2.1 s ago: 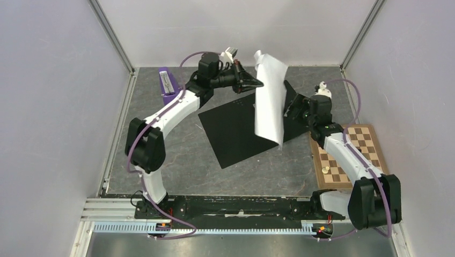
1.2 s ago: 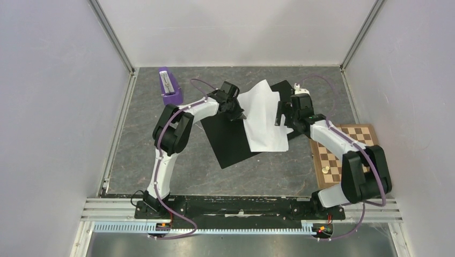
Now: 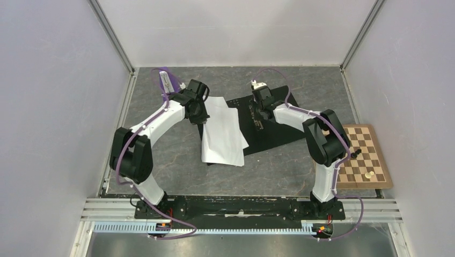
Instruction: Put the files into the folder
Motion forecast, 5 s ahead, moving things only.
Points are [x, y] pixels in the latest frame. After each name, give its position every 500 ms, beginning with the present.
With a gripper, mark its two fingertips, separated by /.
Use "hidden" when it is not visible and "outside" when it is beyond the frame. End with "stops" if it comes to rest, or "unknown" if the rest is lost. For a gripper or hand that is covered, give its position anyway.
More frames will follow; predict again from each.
white paper sheets: [223, 133] [202, 125] [187, 123] [186, 121] [223, 121] [259, 127] [261, 144] stops
black folder with metal clip: [251, 126] [233, 139] [223, 148] stops
robot's left gripper: [205, 122]/[205, 122] [191, 113]/[191, 113] [182, 112]/[182, 112] [182, 110]/[182, 110] [222, 109]/[222, 109] [249, 120]/[249, 120] [237, 140]/[244, 138] [244, 135]/[246, 134] [245, 146]/[245, 146] [243, 146]/[243, 146] [240, 146]/[241, 146]
robot's right gripper: [256, 116]/[258, 116] [236, 133]/[238, 133] [227, 143]/[229, 143] [218, 135]/[230, 135] [259, 111]/[280, 115] [275, 112]/[297, 114] [265, 133]/[285, 130] [265, 138]/[285, 136] [270, 136]/[289, 136] [268, 142]/[287, 142] [262, 131]/[281, 129]

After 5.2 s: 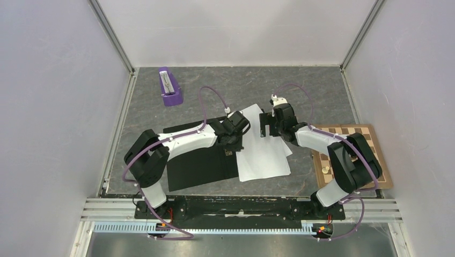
white paper sheets: [261, 145] [260, 144] [260, 143] [260, 143] [257, 144] [253, 146] [250, 148] stops
robot's left gripper: [239, 149]/[240, 149] [238, 145]/[238, 145] [238, 144]/[238, 144] [234, 151]/[240, 152] [225, 164]/[235, 165] [220, 162]/[230, 163] [215, 140]/[218, 139] [217, 135]/[217, 135] [219, 132]/[219, 132] [219, 132]/[219, 132] [218, 127]/[218, 127]
robot's right gripper: [261, 130]/[280, 128] [261, 131]/[280, 129] [266, 131]/[285, 130] [268, 138]/[286, 138] [264, 148]/[282, 147] [265, 152]/[284, 152] [265, 138]/[283, 140] [260, 135]/[278, 136] [254, 134]/[271, 135] [249, 124]/[266, 125] [259, 128]/[278, 129]

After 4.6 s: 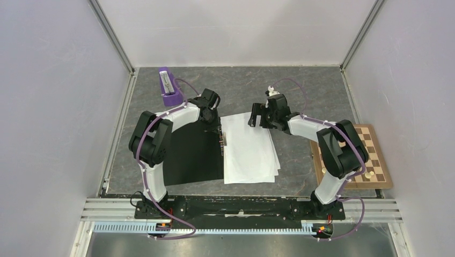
robot's left gripper: [219, 132]/[219, 132] [220, 117]/[220, 117] [239, 102]/[240, 101] [247, 110]/[248, 109] [249, 114]/[250, 113] [247, 114]/[248, 114] [246, 104]/[251, 103] [217, 125]/[221, 124] [217, 160]/[217, 160] [220, 166]/[220, 166] [221, 165]/[221, 165]
robot's right gripper: [249, 123]/[266, 124] [258, 142]/[276, 140] [261, 184]/[265, 183] [262, 185]/[265, 184] [263, 178]/[266, 177] [261, 177]/[266, 176] [254, 182]/[266, 177] [260, 160]/[279, 156] [261, 148]/[274, 147] [262, 151]/[272, 150] [260, 152]/[270, 151]

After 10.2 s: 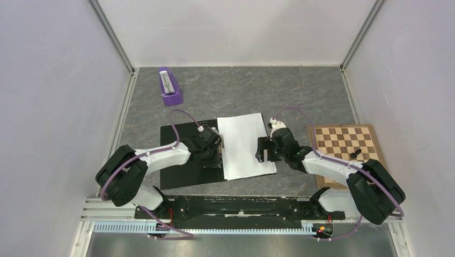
robot's right gripper: [255, 156]/[271, 153] [252, 152]/[270, 148] [254, 150]/[271, 146] [252, 148]/[270, 144] [251, 148]/[268, 144] [251, 150]/[269, 146] [249, 152]/[266, 147] [254, 151]/[272, 147] [260, 159]/[275, 156] [260, 169]/[274, 166] [259, 168]/[272, 166]

